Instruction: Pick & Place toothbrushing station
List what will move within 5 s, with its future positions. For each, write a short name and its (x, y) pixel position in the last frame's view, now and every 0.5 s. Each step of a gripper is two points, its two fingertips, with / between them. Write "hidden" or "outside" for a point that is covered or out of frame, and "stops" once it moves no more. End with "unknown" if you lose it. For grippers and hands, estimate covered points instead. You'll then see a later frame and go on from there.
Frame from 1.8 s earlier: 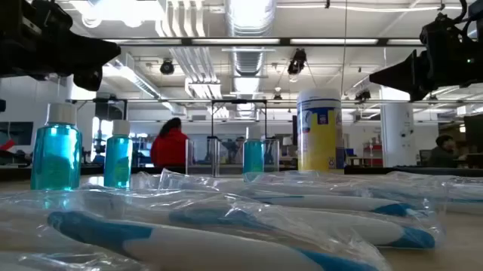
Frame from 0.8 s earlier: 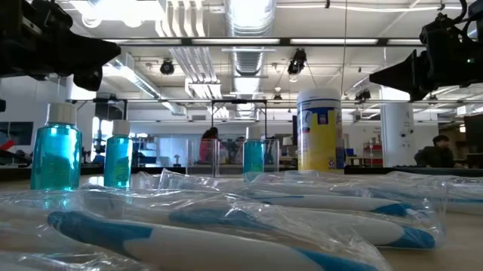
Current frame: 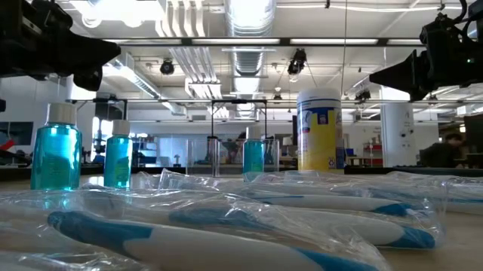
robot's left gripper: (117, 57)/(113, 54) (117, 57)/(113, 54) (117, 57)/(113, 54) (117, 57)/(113, 54) (117, 55)/(113, 51) (118, 39)/(115, 36) (138, 7)/(138, 7) (144, 27)/(144, 27) (147, 58)/(147, 55) (136, 90)/(132, 81) (124, 115)/(120, 107)
robot's right gripper: (369, 78)/(369, 79) (369, 78)/(369, 79) (369, 78)/(369, 79) (369, 78)/(369, 79) (369, 71)/(369, 73) (368, 72)/(368, 74) (366, 76)/(366, 77) (367, 76)/(366, 76) (367, 69)/(367, 69) stops

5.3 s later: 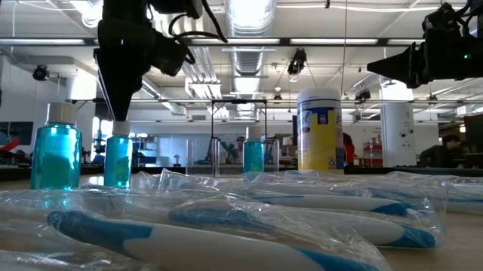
small blue mouthwash bottle: (118, 154) (118, 154) (118, 154) (131, 135) (134, 93) (131, 82) (119, 104) (131, 68) (165, 40) (205, 65) (220, 92)
robot's left gripper: (119, 129)/(119, 124) (120, 139)/(121, 138) (121, 138)/(121, 137) (133, 120)/(131, 118) (132, 73)/(131, 67) (119, 67)/(118, 60) (104, 94)/(103, 87) (118, 60)/(119, 52) (160, 36)/(161, 31) (203, 53)/(202, 50) (221, 80)/(220, 79)

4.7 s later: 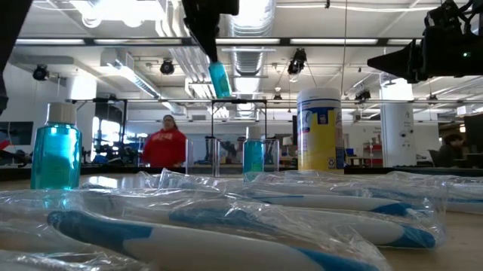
small blue mouthwash bottle: (219, 76) (221, 102) (224, 123) (227, 132) (226, 137) (223, 146) (223, 154) stops
robot's left gripper: (214, 65)/(213, 63) (221, 93)/(219, 92) (224, 111)/(222, 111) (229, 121)/(225, 121) (228, 123)/(224, 124) (225, 135)/(220, 135) (225, 142)/(221, 143) (227, 144)/(221, 145) (228, 132)/(222, 132) (227, 80)/(224, 75) (225, 13)/(225, 11)

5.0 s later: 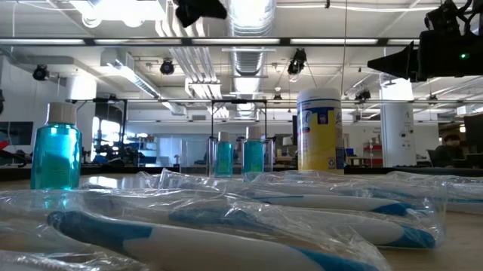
robot's left gripper: (225, 13)/(225, 11) (178, 41)/(178, 41) (155, 86)/(155, 86) (150, 93)/(150, 92) (149, 102)/(149, 101) (148, 105)/(148, 104) (146, 110)/(146, 109) (145, 114)/(145, 113) stops
robot's right gripper: (367, 64)/(367, 65) (367, 65)/(367, 66) (367, 56)/(368, 57) (360, 41)/(361, 41) (320, 16)/(320, 16) (265, 45)/(262, 45) (264, 92)/(250, 92) (260, 113)/(243, 113) (257, 130)/(241, 129) (261, 146)/(243, 146) (256, 135)/(243, 135)

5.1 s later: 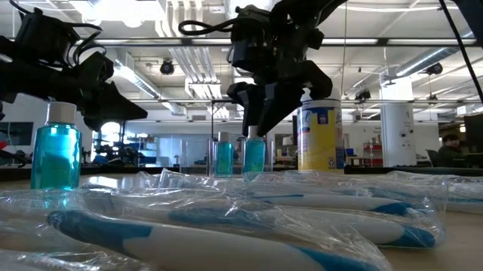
small blue mouthwash bottle: (254, 154) (258, 154) (274, 34) hidden hidden hidden (378, 4) (369, 14) (330, 25) (285, 50) (251, 78)
robot's right gripper: (255, 135)/(243, 135) (256, 131)/(249, 132) (278, 0)/(271, 5) outside outside outside outside outside/(387, 4) (337, 1)/(335, 5) (276, 25)/(274, 27) (246, 63)/(245, 64)

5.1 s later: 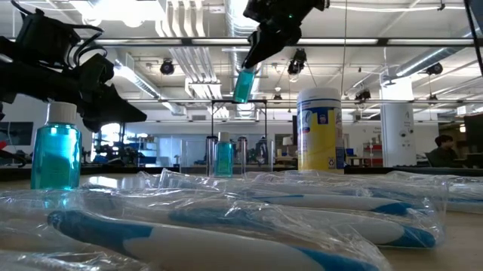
small blue mouthwash bottle: (244, 83) (233, 104) (228, 116) (226, 123) (227, 128) (225, 135) (222, 142) (220, 150) (218, 154) stops
robot's right gripper: (243, 66)/(241, 67) (229, 86)/(227, 87) (223, 105)/(221, 105) (223, 106)/(222, 107) (224, 109)/(223, 110) (221, 118)/(220, 119) (219, 122)/(218, 122) (216, 124)/(215, 124) (211, 123)/(210, 123) (226, 59)/(224, 63) outside

